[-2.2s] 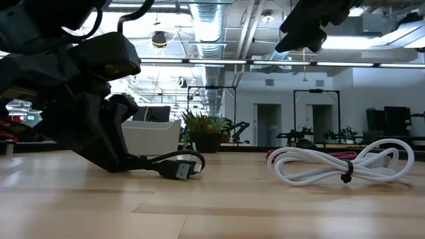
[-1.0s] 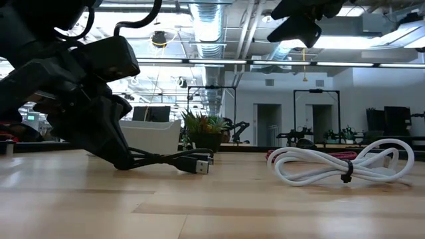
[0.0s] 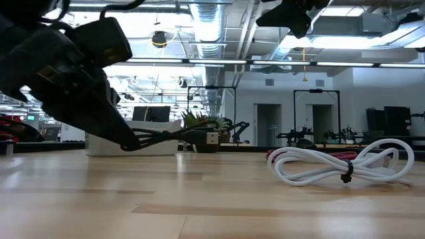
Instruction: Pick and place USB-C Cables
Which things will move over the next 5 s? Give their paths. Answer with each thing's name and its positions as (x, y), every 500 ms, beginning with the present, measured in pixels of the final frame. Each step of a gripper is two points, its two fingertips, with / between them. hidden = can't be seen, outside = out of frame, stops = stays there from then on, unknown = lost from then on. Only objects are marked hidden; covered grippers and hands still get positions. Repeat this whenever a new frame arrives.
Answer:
robot's left gripper: (137, 147)/(137, 147) (132, 150)/(132, 150) (151, 96)/(151, 96) (147, 3)/(147, 3) outside outside outside stops
robot's right gripper: (262, 2)/(259, 26) (261, 3)/(257, 26) outside/(251, 17) outside outside outside outside/(164, 1) outside/(164, 2) outside/(164, 10) outside outside

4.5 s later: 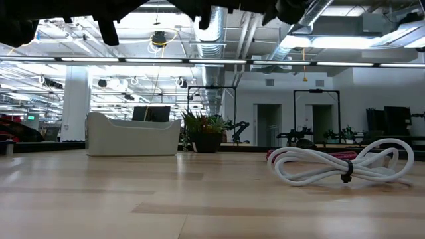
black bundled USB cable: hidden hidden hidden (157, 4) (172, 10) (181, 29) (180, 32) (152, 64) (131, 104) (129, 118) (132, 116)
robot's left gripper: outside outside outside (158, 23)/(158, 17) (158, 39)/(160, 19) (153, 31)/(155, 14) (128, 18)/(128, 2) (123, 20)/(124, 4) (121, 23)/(124, 10) stops
robot's right gripper: outside outside outside outside (169, 5)/(169, 6) (175, 33)/(175, 34) (175, 31)/(175, 31) (145, 61)/(145, 61) (122, 104)/(123, 104) (123, 118)/(123, 118) (124, 115)/(125, 115)

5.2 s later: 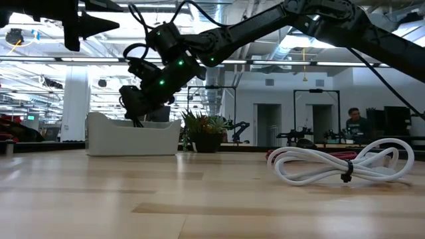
black bundled USB cable: (133, 116) (133, 119) (133, 121) (134, 121) (131, 125) hidden hidden hidden hidden hidden hidden
robot's left gripper: (120, 25)/(123, 11) (120, 25)/(123, 12) (120, 25)/(123, 12) (120, 27)/(123, 14) (119, 31)/(123, 19) (118, 33)/(123, 21) (118, 23)/(121, 10) (117, 6)/outside (122, 13)/outside (140, 10)/outside outside
robot's right gripper: (126, 116)/(128, 116) (124, 117)/(125, 116) (127, 121)/(129, 121) (129, 122)/(130, 121) (125, 122)/(133, 120) (123, 120)/(133, 117) (128, 92)/(138, 91) (202, 19)/(206, 24) outside outside outside

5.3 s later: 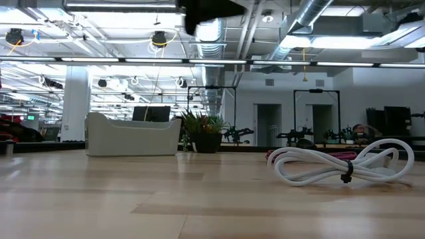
white bundled USB cable: (343, 164) (343, 164) (343, 164) (343, 164) (343, 164) (343, 164) (354, 170) (353, 167) (352, 167) (349, 165) (349, 142)
robot's left gripper: (247, 11)/outside (311, 97)/(322, 90) (310, 100)/(323, 90) (329, 64)/(346, 49) (355, 102)/(382, 92) (355, 144)/(374, 141) (372, 173)/(372, 173) (360, 140)/(371, 139) (343, 158)/(358, 157) (323, 181)/(326, 181) (322, 78)/(322, 78)

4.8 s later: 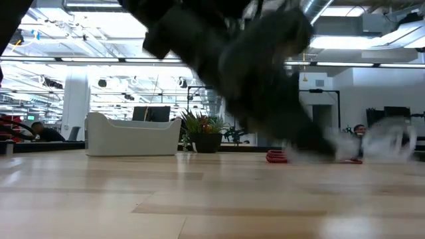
white bundled USB cable: (349, 142) hidden (150, 2) (132, 3) (134, 3) (142, 12) (147, 14) (148, 16) (150, 22) (153, 35) (150, 73)
robot's left gripper: (333, 153)/(333, 153) (243, 13)/(243, 13) (139, 3)/(139, 3) outside outside (149, 11)/(149, 11) (154, 18)/(154, 18) (154, 19)/(154, 19) (156, 35)/(156, 32) (153, 54)/(151, 38) (120, 29)/(116, 18)
robot's right gripper: outside outside outside outside/(285, 6) outside/(212, 12) (155, 11)/(165, 34) outside/(155, 20) (152, 6)/(155, 19) (153, 15)/(153, 16) (152, 24)/(152, 24) (156, 60)/(156, 60)

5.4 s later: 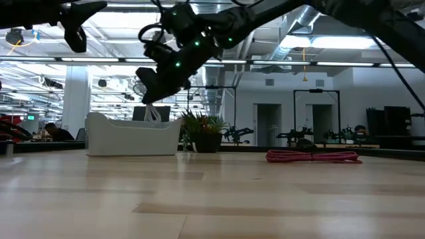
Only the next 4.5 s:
robot's left gripper: (106, 3)/outside (106, 3)/outside (106, 3)/outside (107, 7)/outside (110, 17)/(107, 5) (122, 26)/(117, 5) (149, 12)/outside (217, 5)/outside (313, 70)/(329, 54) (329, 118)/(351, 118)
robot's right gripper: (144, 102)/(144, 102) (134, 127)/(134, 127) (133, 133)/(135, 131) (129, 128)/(135, 121) (167, 14)/(174, 15) outside outside outside outside outside

